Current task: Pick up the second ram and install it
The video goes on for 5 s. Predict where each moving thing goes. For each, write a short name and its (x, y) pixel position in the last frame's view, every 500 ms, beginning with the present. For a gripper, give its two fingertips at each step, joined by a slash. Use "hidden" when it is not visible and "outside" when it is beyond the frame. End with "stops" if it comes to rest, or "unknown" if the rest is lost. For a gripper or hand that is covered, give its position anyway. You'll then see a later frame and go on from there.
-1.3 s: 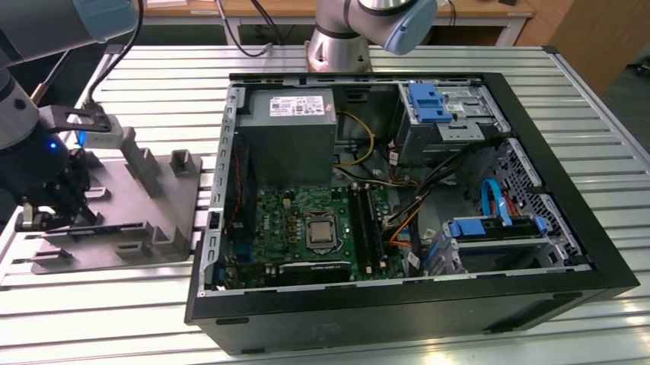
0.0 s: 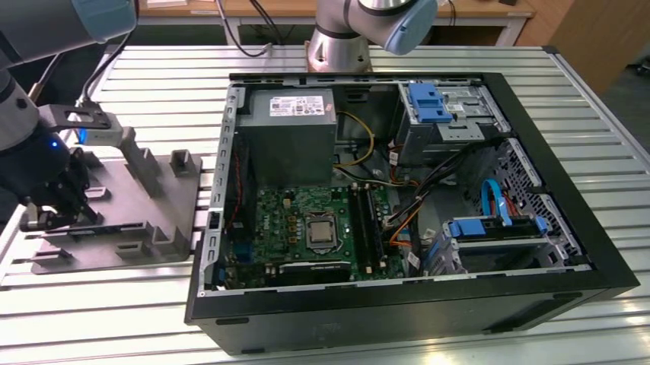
gripper: (98, 229)/(97, 229) (98, 229)/(97, 230) (100, 224)/(97, 236) (103, 227)/(99, 239) (106, 230)/(102, 242) (109, 232)/(105, 244) (110, 234)/(107, 246) stops

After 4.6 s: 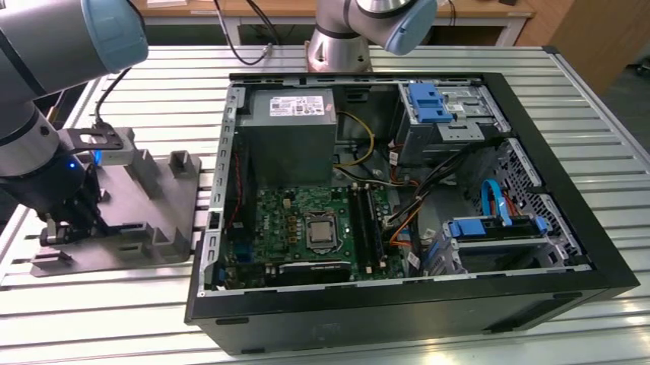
RAM stick: (94, 232) (93, 231) (91, 230) (89, 229) (87, 226) (85, 224) (84, 223) (83, 221) stops
gripper: (109, 239)/(109, 241) (109, 238)/(108, 241) (108, 238)/(107, 240) (106, 236)/(105, 238) (104, 234)/(103, 236) (102, 232)/(101, 234) (100, 231)/(100, 233) (99, 229)/(98, 232) (98, 228)/(97, 230) stops

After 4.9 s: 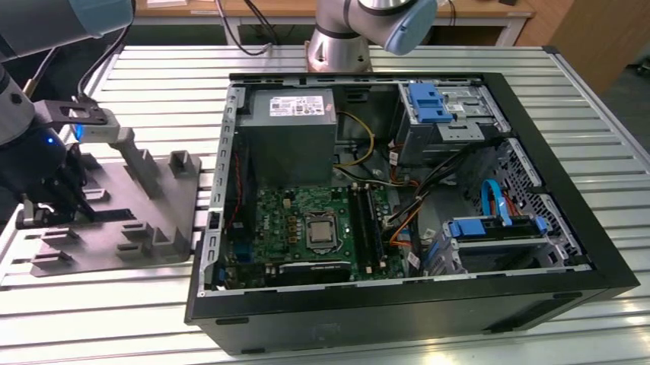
RAM stick: (79, 218) (78, 216) (76, 214) (74, 212) (72, 210) (70, 208) (68, 206) (66, 203) (63, 201) stops
gripper: (95, 226)/(94, 228) (94, 224)/(93, 227) (92, 223)/(91, 225) (90, 221)/(90, 223) (88, 219)/(88, 222) (86, 217)/(85, 220) (84, 215)/(84, 218) (82, 213)/(81, 216) (80, 211)/(79, 213) stops

